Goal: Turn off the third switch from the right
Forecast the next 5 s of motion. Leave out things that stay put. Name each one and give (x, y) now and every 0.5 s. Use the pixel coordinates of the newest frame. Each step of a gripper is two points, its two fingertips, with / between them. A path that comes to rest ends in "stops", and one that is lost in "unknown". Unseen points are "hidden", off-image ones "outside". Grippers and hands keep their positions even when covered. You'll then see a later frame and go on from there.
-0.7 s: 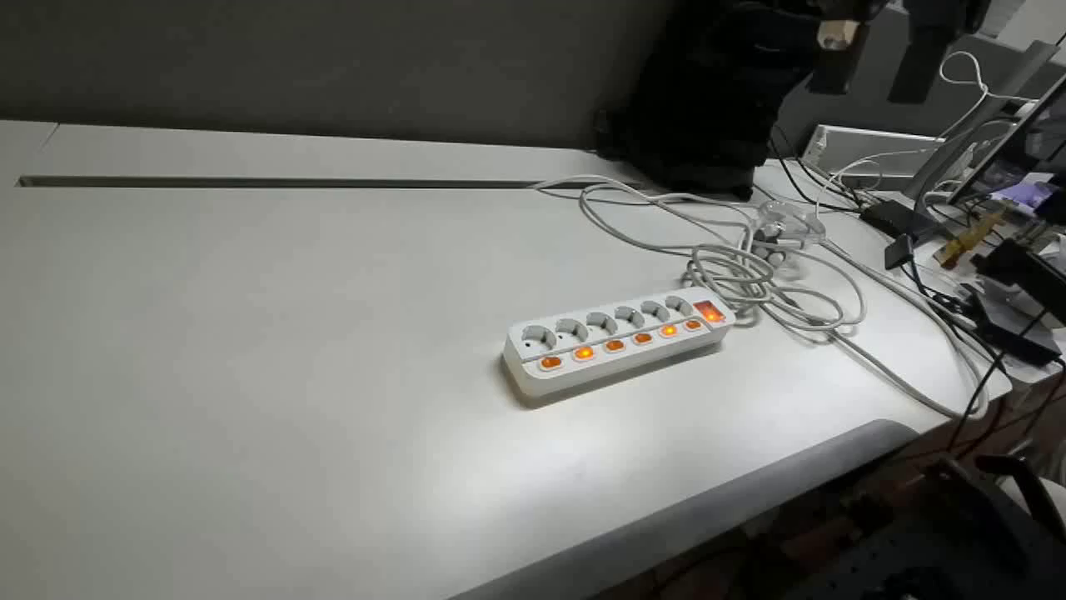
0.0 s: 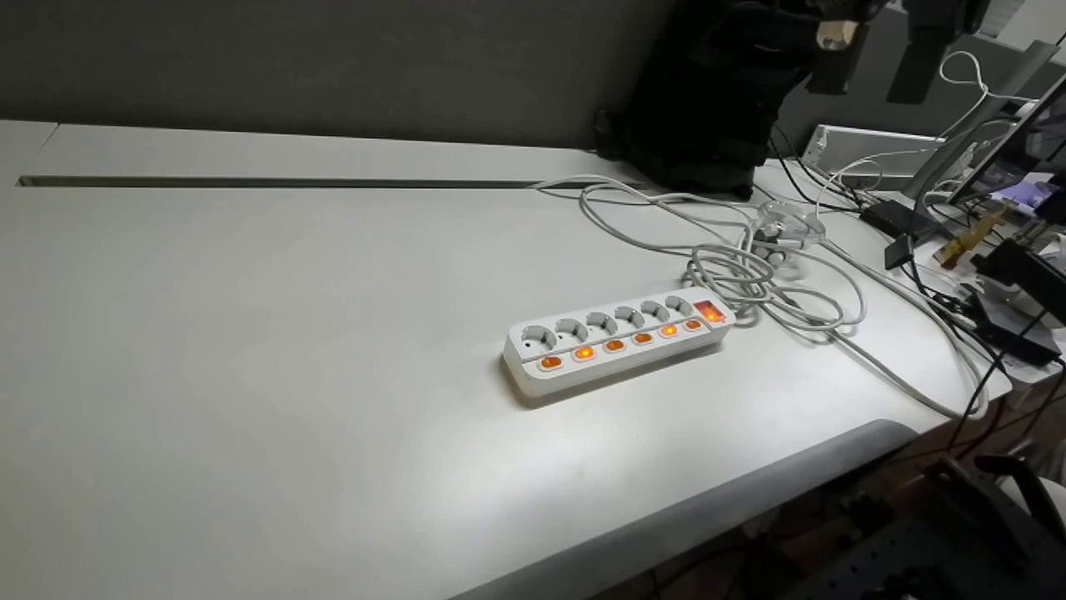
black robot gripper: (823, 92)/(906, 102) (751, 137)/(827, 141) (680, 182)/(748, 180) (698, 275)/(730, 275) (701, 324)/(709, 329) (687, 327)/(696, 330) (676, 327)/(685, 330) (678, 338)/(686, 341) stops

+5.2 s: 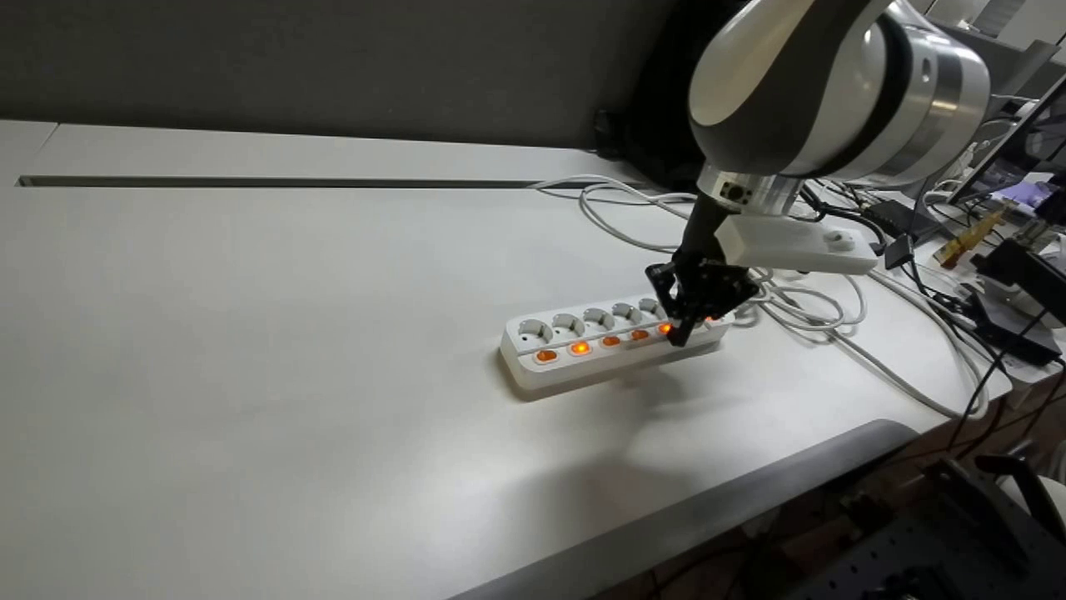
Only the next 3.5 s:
black robot gripper: (673, 342)/(681, 347) (670, 315)/(678, 320) (676, 305)/(684, 310) (673, 321)/(681, 326) (671, 335)/(680, 338) stops

